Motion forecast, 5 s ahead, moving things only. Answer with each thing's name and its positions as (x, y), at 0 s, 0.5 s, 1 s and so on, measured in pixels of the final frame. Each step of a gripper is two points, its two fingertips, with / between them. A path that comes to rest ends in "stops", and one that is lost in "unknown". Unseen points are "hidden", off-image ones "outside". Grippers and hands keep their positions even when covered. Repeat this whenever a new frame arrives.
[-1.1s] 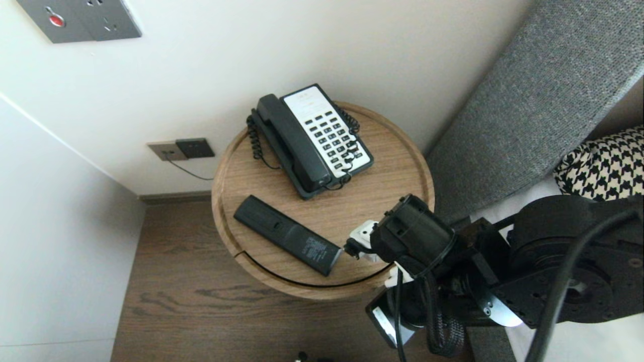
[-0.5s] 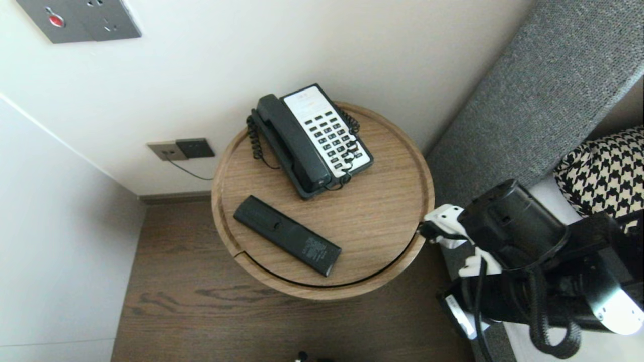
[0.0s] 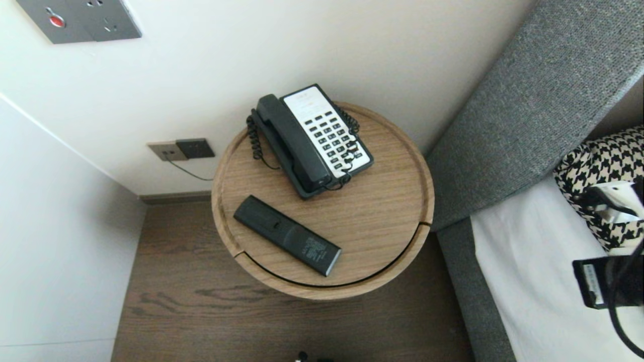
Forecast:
robot's right gripper: (582, 275)/(585, 274) outside outside outside outside outside stops

